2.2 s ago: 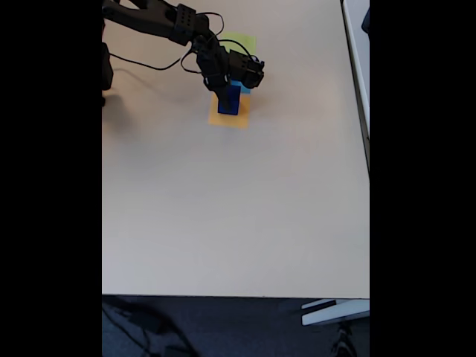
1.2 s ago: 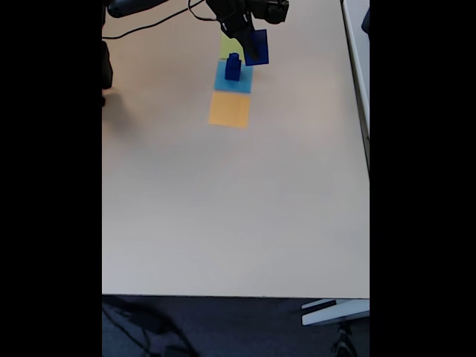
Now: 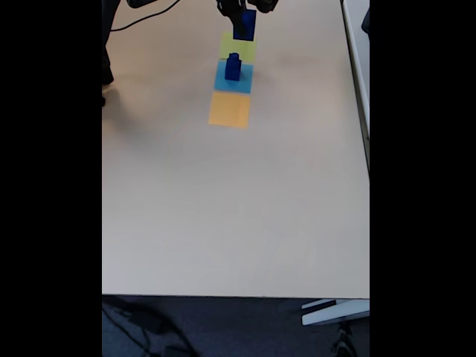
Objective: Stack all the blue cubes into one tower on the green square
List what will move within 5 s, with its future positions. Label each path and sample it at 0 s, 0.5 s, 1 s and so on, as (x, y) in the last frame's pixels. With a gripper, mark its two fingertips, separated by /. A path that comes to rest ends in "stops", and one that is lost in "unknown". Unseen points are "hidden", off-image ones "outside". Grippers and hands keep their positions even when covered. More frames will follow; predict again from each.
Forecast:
large blue cube: (245, 25) (240, 26) (241, 31) (239, 32) (238, 37) stops
gripper: (247, 18)/(246, 33) (241, 20)/(240, 34) (243, 24)/(242, 38) (239, 28)/(238, 41) (239, 30)/(239, 43) (240, 32)/(240, 45) (239, 34)/(239, 47) (239, 34)/(239, 50) (240, 32)/(239, 53) (248, 28)/(251, 49) (256, 21)/(262, 42)

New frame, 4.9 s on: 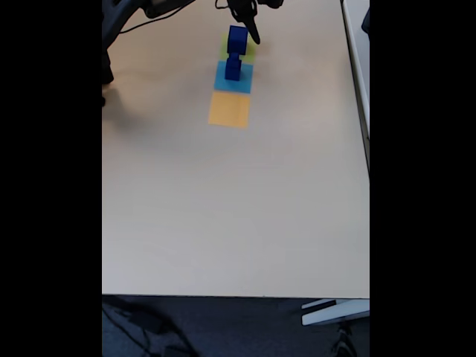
gripper: (254, 21)/(260, 43) (257, 21)/(264, 43) (245, 34)/(249, 55) (244, 40)/(246, 60) (243, 44)/(245, 63) (241, 48)/(243, 66) (239, 51)/(242, 69) (238, 53)/(240, 70) (238, 53)/(239, 65) (238, 53)/(239, 61) (237, 54)/(237, 57)

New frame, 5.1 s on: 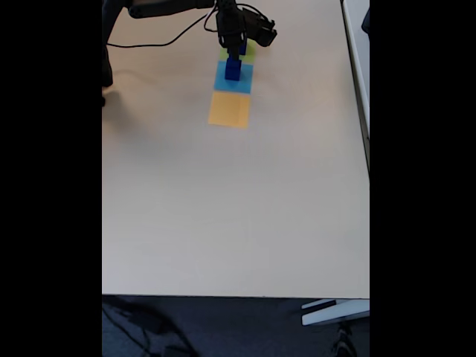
gripper: (237, 55)/(237, 57) (236, 55)/(237, 56) (239, 36)/(239, 38) (239, 25)/(238, 27) (244, 25)/(244, 27) (243, 29)/(242, 31) (243, 31)/(243, 32) (243, 31)/(243, 33) (243, 31)/(243, 33) (242, 32)/(241, 35) (242, 32)/(241, 41)

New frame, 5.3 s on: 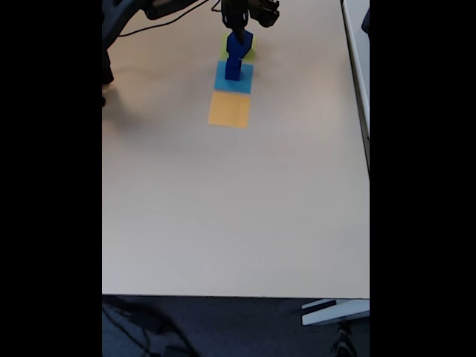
gripper: (244, 33)/(244, 45) (249, 29)/(250, 41) (254, 23)/(254, 24) (251, 28)/(251, 29) (244, 40)/(244, 40) (245, 40)/(245, 40) (246, 40)/(246, 41) (245, 42)/(245, 42) (244, 46)/(244, 46) (245, 47)/(245, 47) (243, 50)/(243, 50)

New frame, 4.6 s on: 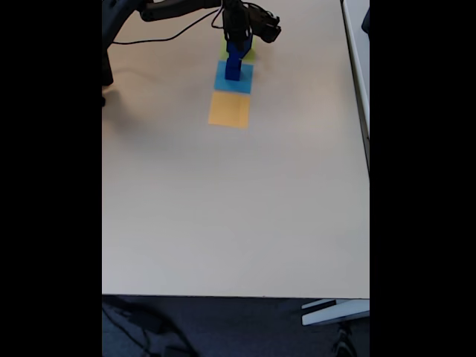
gripper: (243, 49)/(243, 49) (243, 51)/(243, 51) (244, 53)/(244, 53) (243, 53)/(243, 53) (243, 53)/(243, 53) (246, 53)/(246, 53) (247, 52)/(247, 52) (250, 48)/(250, 48) (250, 48)/(250, 48) (254, 49)/(254, 49) (258, 37)/(258, 37)

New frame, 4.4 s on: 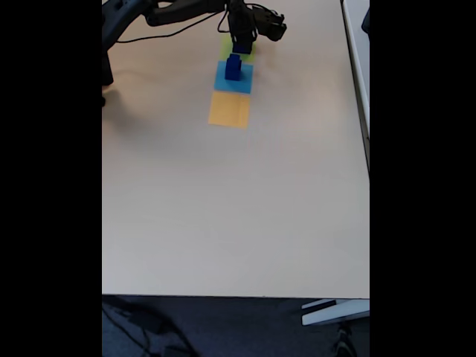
small blue cube: (234, 58) (234, 58) (234, 58) (234, 58) (234, 58) (234, 58) (234, 58) (234, 58) (234, 61) (238, 70) (240, 80)
gripper: (251, 49)/(251, 50) (260, 39)/(260, 39) (255, 41)/(255, 45) (251, 38)/(250, 53) (244, 43)/(243, 60) (238, 49)/(238, 64) (237, 55)/(237, 71) (235, 60)/(235, 71) (235, 59)/(235, 64) (239, 71)/(240, 76) (242, 83)/(242, 88)

